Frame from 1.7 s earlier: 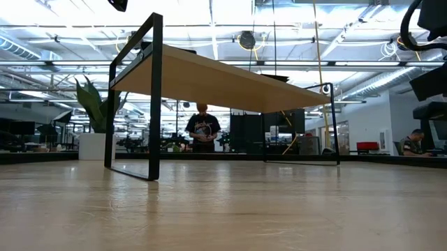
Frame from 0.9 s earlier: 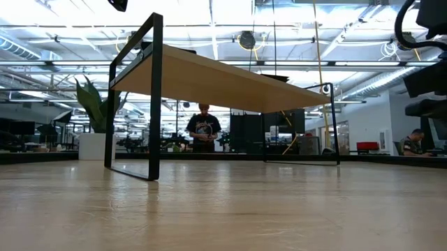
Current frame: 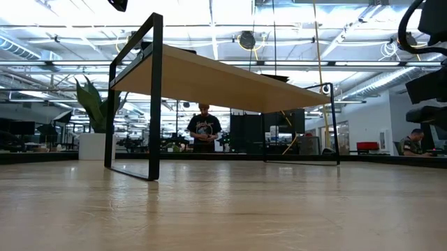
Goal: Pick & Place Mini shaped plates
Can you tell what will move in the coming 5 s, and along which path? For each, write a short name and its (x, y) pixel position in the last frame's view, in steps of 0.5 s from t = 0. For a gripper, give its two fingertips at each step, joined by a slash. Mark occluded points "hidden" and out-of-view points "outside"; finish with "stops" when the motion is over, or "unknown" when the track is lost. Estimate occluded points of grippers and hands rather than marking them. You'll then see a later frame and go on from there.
black mini plate: (275, 79) (275, 79) (275, 79) (275, 79) (275, 79) (275, 79) (275, 79) (273, 79) (268, 77) (263, 77) (263, 77)
black mini plate: hidden hidden (332, 37) (272, 32) (272, 75) (273, 75) (272, 75) (272, 73) (268, 70) (263, 73) (263, 73)
robot's right gripper: outside outside (327, 44)/(327, 44) (255, 49)/(255, 49) (268, 73)/(268, 73) (267, 74)/(268, 76) (266, 40)/(267, 46) (278, 60)/(278, 60) (282, 82)/(282, 82) (276, 72)/(276, 72) outside/(431, 25)

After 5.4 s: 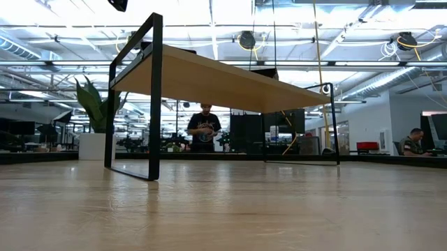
black mini plate: hidden hidden hidden hidden hidden hidden hidden hidden (260, 45) (264, 55) (266, 62)
robot's right gripper: outside outside outside outside outside outside (380, 67)/(380, 67) (296, 45)/(296, 45) (265, 52)/(265, 52) (266, 60)/(266, 60) (264, 64)/(263, 67)

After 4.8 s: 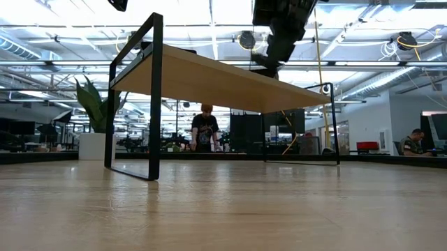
black mini plate: (266, 61) (265, 65) (264, 68) (263, 70) (263, 70) (263, 70) (263, 70) (263, 71) (264, 72) stops
robot's right gripper: (266, 67)/(266, 67) (264, 54)/(262, 60) outside outside outside outside outside outside (328, 20)/(328, 20) (271, 34)/(271, 34) (257, 59)/(257, 59)

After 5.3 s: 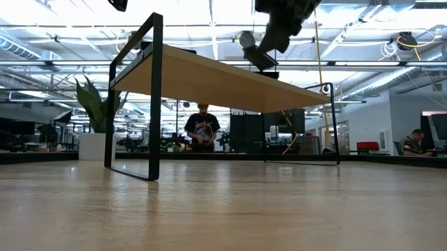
black mini plate: (260, 59) (265, 66) (265, 73) stops
robot's left gripper: outside outside outside outside outside outside (129, 48)/(121, 40) (120, 64)/(114, 58) (91, 56)/(78, 49) (87, 58)/(72, 53) (87, 58)/(72, 53)
robot's right gripper: (257, 54)/(257, 54) (259, 59)/(259, 59) (254, 61)/(254, 61) (256, 63)/(256, 63) (295, 44)/(295, 44) (342, 59)/(342, 59) (355, 67)/(355, 67) (355, 77)/(355, 77) stops

